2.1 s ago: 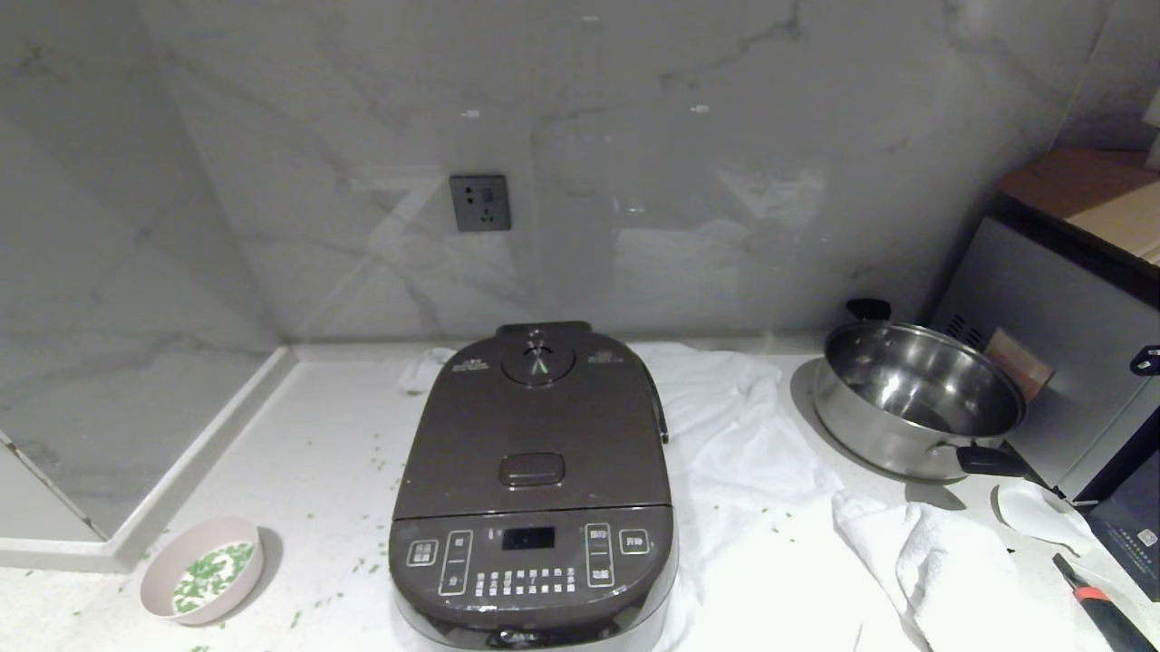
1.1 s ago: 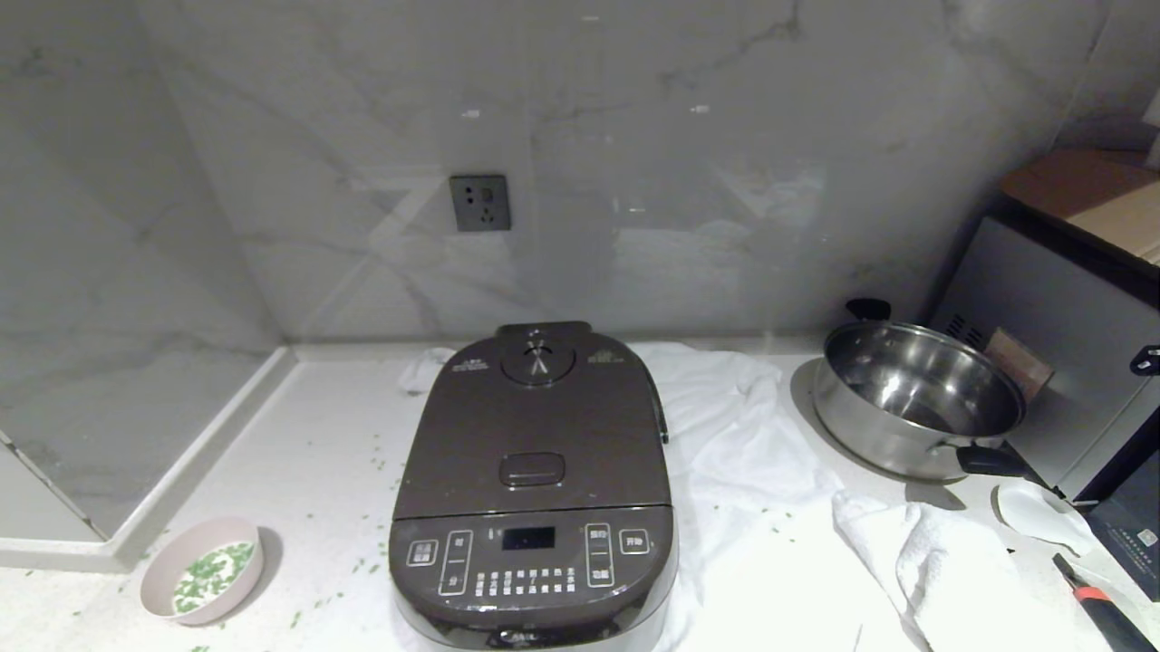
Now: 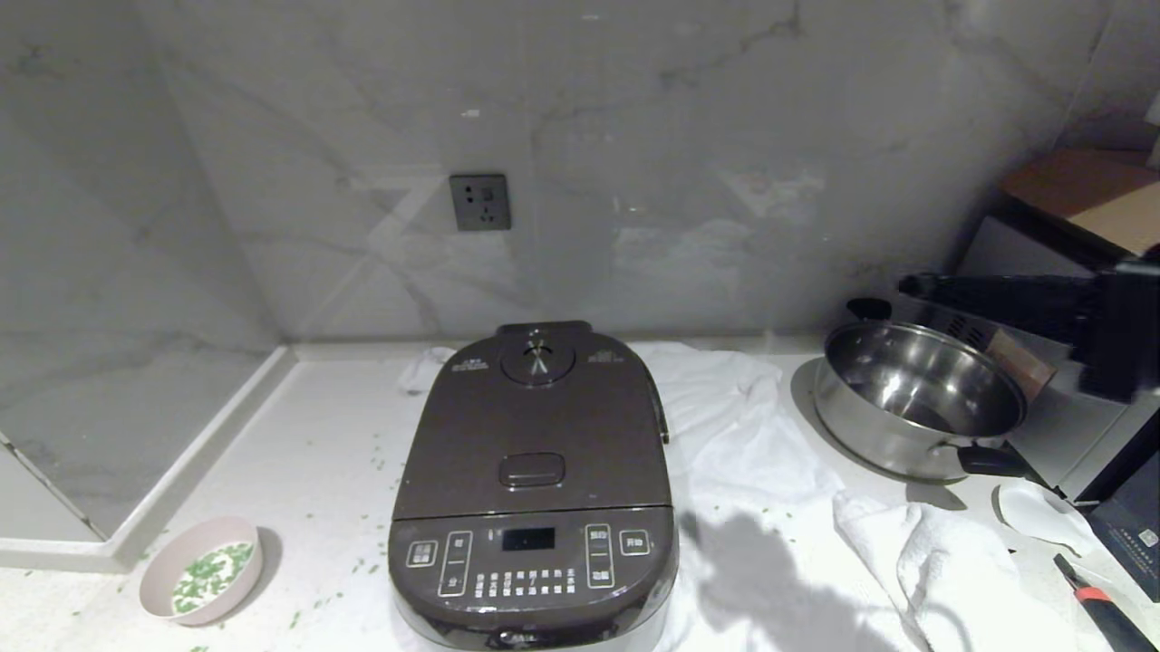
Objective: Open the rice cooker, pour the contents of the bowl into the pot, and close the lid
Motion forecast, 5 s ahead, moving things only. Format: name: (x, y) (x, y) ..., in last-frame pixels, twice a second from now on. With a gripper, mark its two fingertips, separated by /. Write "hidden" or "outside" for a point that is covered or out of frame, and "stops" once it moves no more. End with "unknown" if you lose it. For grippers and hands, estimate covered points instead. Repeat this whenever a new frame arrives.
dark brown rice cooker lid: (536, 427) (536, 427) (536, 427) (536, 427) (536, 427) (536, 427) (532, 411) (520, 350) (520, 298) (520, 250) (520, 250)
robot's right gripper: (909, 287)/(910, 287) (646, 379)/(648, 379) (575, 439)/(576, 439) (542, 457)/(544, 457) (529, 463)/(531, 462) (530, 484)/(531, 484) (531, 477)/(532, 476) (499, 420)/(501, 419) (555, 365)/(557, 364) (801, 336)/(802, 335) (1143, 287)/(1146, 287)

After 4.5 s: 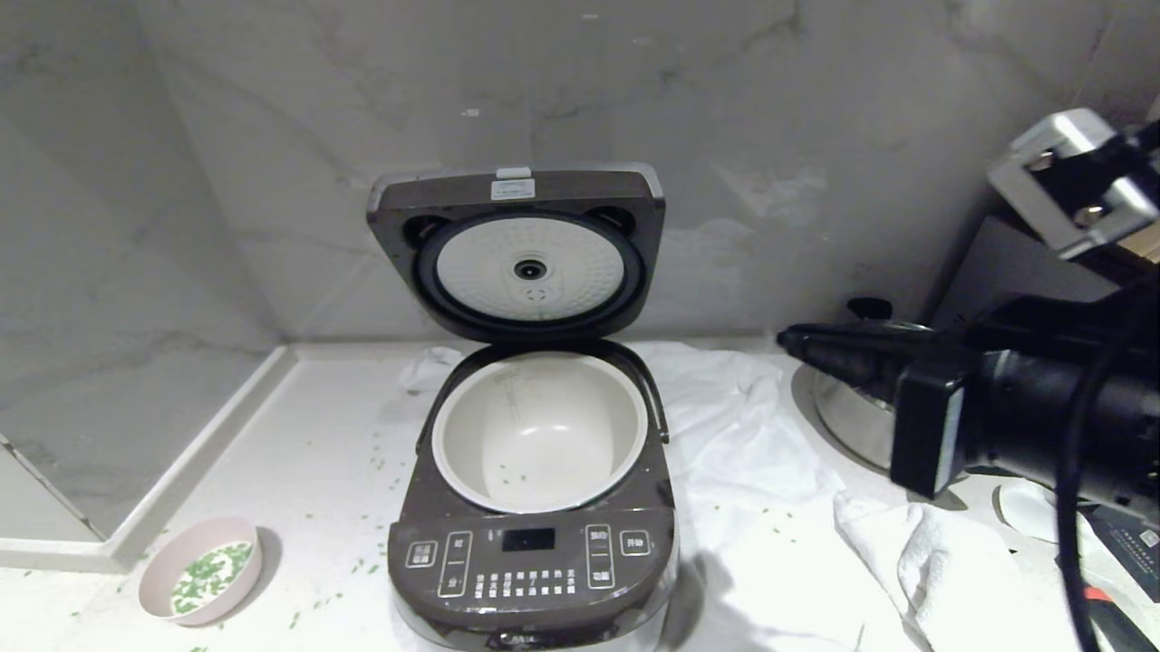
robot's right gripper: (781, 342)/(783, 341) (1121, 285)/(1123, 284) outside outside outside outside outside outside outside outside outside

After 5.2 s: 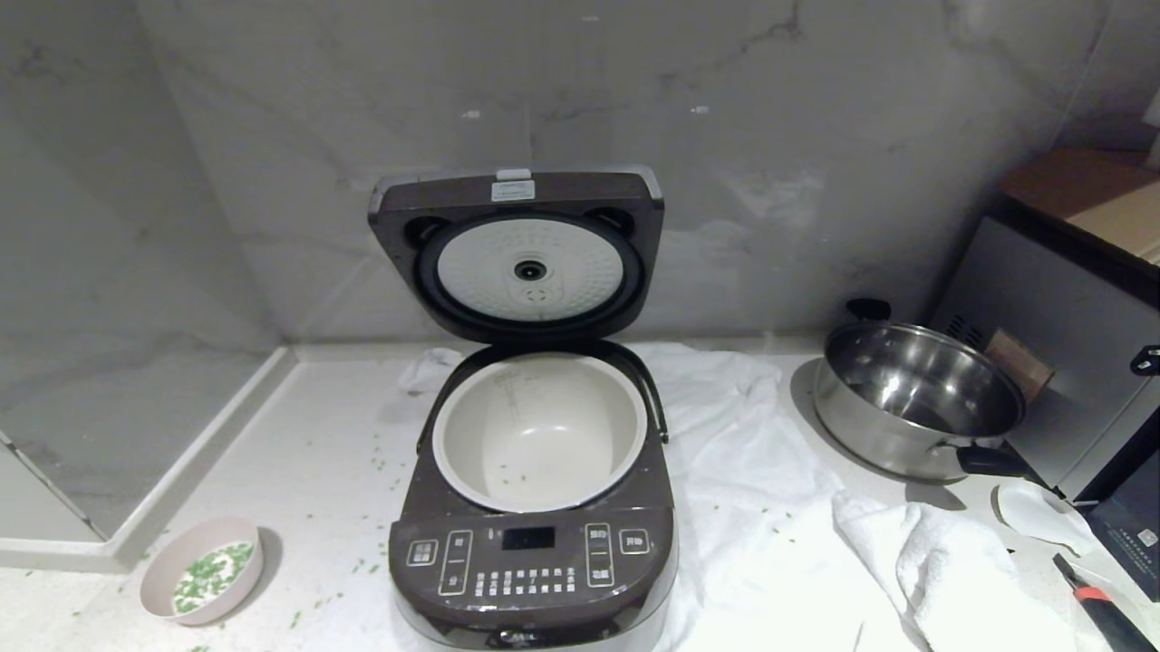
dark brown rice cooker lid: (520, 250) (524, 240) (526, 230) (529, 221) (613, 220) (859, 234) (1058, 263) (1099, 276) (1108, 302) (1111, 317) (1111, 317)
chrome faucet handle: hidden hidden hidden hidden hidden hidden (171, 396) (223, 380) (207, 399) (197, 411) (198, 411)

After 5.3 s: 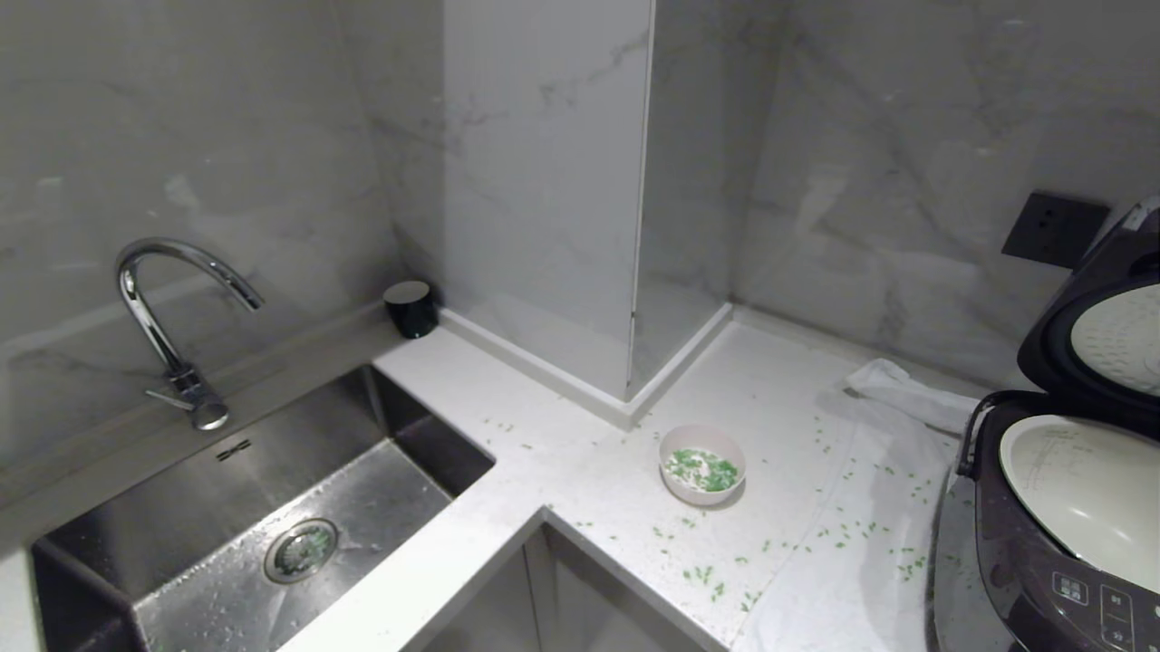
robot's left gripper: outside outside (71, 453)/(78, 451) (121, 432)/(126, 430) (144, 447)/(166, 436) (134, 425)/(198, 394) (130, 413)/(202, 375) (103, 413)/(179, 371) (107, 408)/(185, 366) (123, 404)/(174, 376) (142, 393)/(151, 388)

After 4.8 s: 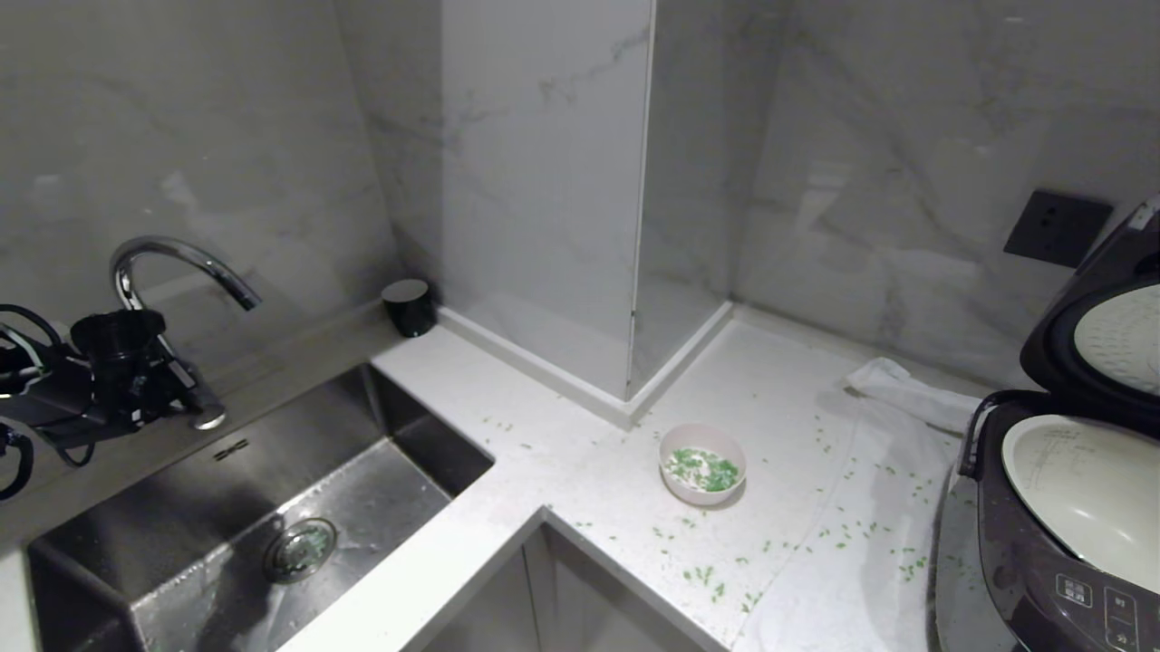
robot's left gripper: (137, 396)/(155, 386) (142, 394)/(151, 389) (140, 400)/(149, 395) (141, 403)/(150, 398) (140, 403)/(150, 398) (139, 402)/(148, 397) (138, 401)/(150, 395) (116, 410)/(170, 381) (106, 418)/(178, 380) (122, 457)/(205, 410) (172, 465)/(262, 418)

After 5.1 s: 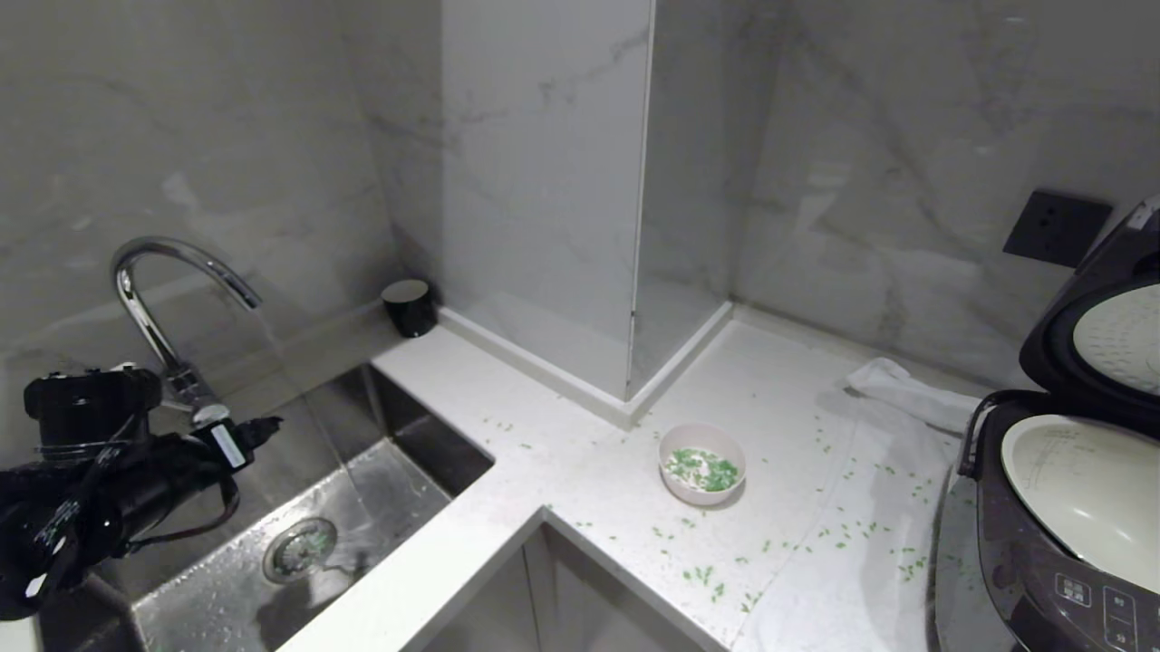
robot's left gripper: (178, 469)/(269, 423) (247, 465)/(279, 456) (189, 467)/(194, 466) (59, 546)/(64, 548) outside outside stops
robot's right gripper: outside outside outside outside outside outside outside outside (1106, 538)/(1107, 537) (898, 407)/(899, 407) (792, 412)/(793, 412)

